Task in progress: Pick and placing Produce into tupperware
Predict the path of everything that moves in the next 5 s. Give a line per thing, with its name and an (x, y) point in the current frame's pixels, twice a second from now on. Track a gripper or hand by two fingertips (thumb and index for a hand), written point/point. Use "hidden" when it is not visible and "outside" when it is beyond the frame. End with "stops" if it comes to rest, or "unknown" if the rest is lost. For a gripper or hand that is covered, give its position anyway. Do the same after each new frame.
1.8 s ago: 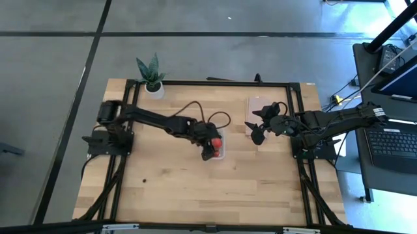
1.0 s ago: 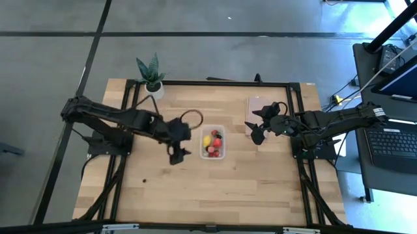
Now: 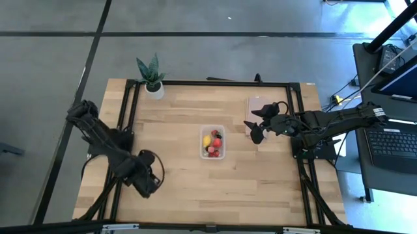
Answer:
robot's left gripper: (138, 170)/(149, 178) (141, 177)/(149, 184) (142, 179)/(149, 184) (143, 179)/(149, 183) (145, 180)/(148, 182) (147, 181)/(148, 182) (176, 177)/(177, 178) (209, 143)/(210, 144) (213, 135)/(214, 137) (212, 136)/(213, 137) (211, 133)/(213, 137)

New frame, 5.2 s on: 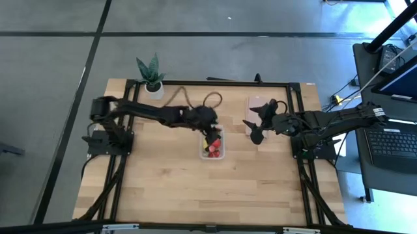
robot's left gripper: (218, 124)/(221, 130) (202, 86)/(206, 94) (187, 70)/(191, 78) (166, 79)/(170, 86) (155, 93)/(160, 99) (152, 98)/(157, 103) (152, 100)/(156, 104) (155, 100)/(159, 105) stops
robot's right gripper: (243, 121)/(249, 110) (244, 99)/(253, 89) (270, 73)/(282, 65) (278, 82)/(289, 75) (277, 90)/(288, 84) (281, 92)/(291, 87) (280, 94)/(291, 89) (274, 97)/(283, 93) stops

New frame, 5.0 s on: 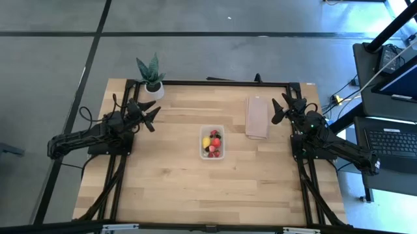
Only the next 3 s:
human hand: outside outside outside outside (400, 207)/(402, 200) (370, 185)/(369, 177) (362, 180)/(360, 174)

